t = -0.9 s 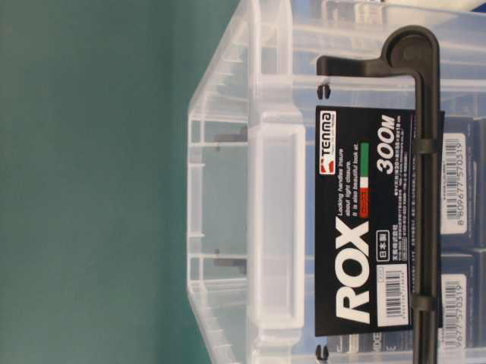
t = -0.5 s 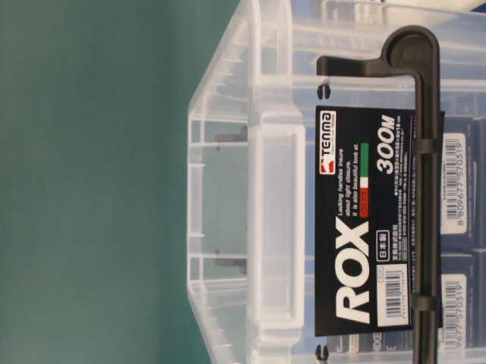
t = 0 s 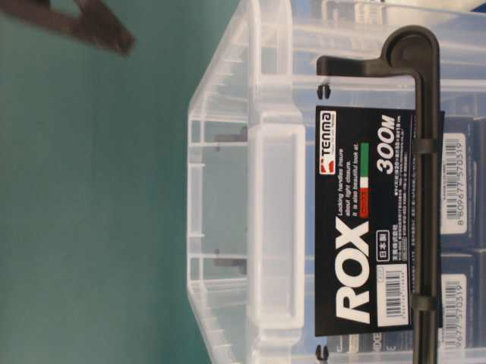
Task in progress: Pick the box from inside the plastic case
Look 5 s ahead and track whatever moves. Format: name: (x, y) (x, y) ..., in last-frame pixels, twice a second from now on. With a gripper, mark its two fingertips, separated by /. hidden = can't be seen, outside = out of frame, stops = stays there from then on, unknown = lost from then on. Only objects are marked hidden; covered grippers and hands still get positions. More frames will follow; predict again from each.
small black and white box: hidden hidden hidden hidden hidden hidden hidden hidden hidden (300, 167) (140, 80)
dark Dynamixel box: (444, 184) (444, 184) (444, 184) (444, 184) (446, 183) (450, 186) (458, 187) stops
black robot gripper: (132, 45)/(118, 36) (179, 121)/(167, 121) (228, 146)/(208, 143) (277, 172)/(249, 164) (338, 178)/(299, 170) (368, 186)/(326, 176) (362, 182)/(333, 175) (358, 182)/(334, 174) (355, 180)/(332, 174) (353, 178)/(330, 173) outside

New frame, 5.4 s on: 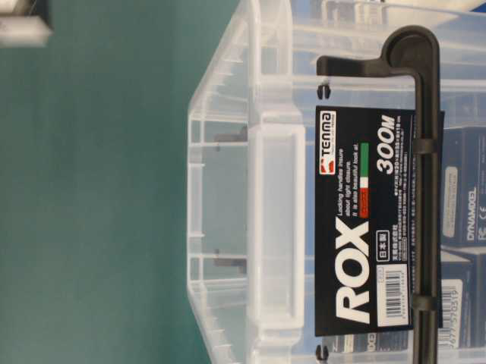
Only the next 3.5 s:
small black and white box: (14, 11) hidden hidden (368, 2) (384, 2) (391, 3) stops

